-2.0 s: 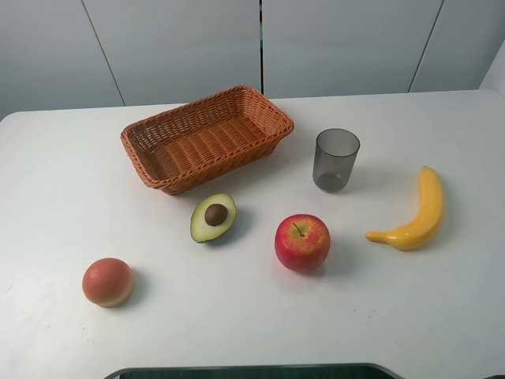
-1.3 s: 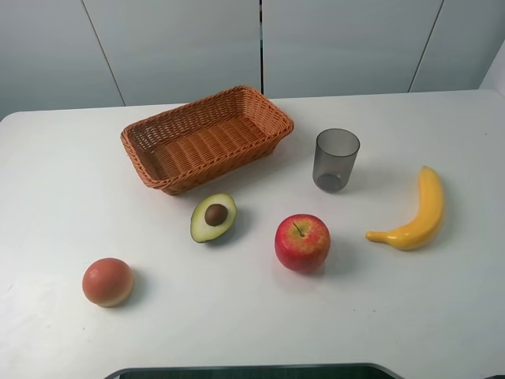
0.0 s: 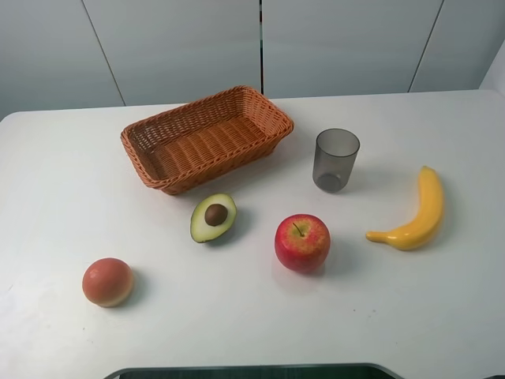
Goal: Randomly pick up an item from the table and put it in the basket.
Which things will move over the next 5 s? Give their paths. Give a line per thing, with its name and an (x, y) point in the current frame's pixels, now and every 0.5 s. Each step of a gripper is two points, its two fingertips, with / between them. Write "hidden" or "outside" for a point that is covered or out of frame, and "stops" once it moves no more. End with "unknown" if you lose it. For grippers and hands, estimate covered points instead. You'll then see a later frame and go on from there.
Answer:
black robot gripper: outside outside (335, 233)/(374, 188) (210, 209)/(277, 178) (191, 203)/(262, 183) (198, 202)/(267, 192) (205, 201)/(272, 201) (196, 206)/(260, 209) (186, 212)/(248, 217) (186, 223)/(243, 227) (191, 224)/(236, 227)

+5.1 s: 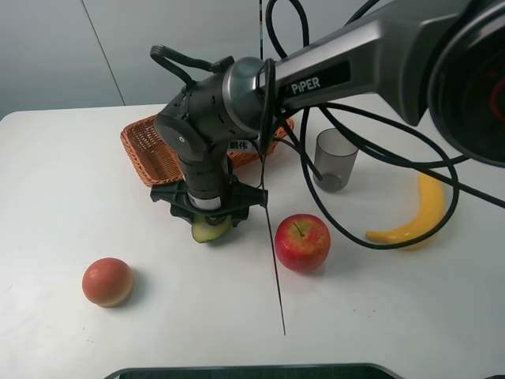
halved avocado with pit: (212, 219) (212, 193) (207, 95) (209, 106) (212, 121) (210, 119) (203, 126) stops
black robot gripper: (192, 224)/(234, 227) (189, 201)/(237, 194) (185, 103)/(230, 94) (191, 111)/(228, 101) (191, 127)/(238, 112) (192, 122)/(255, 102) (226, 110)/(285, 90) (307, 124)/(376, 111) (429, 143)/(503, 142) outside outside

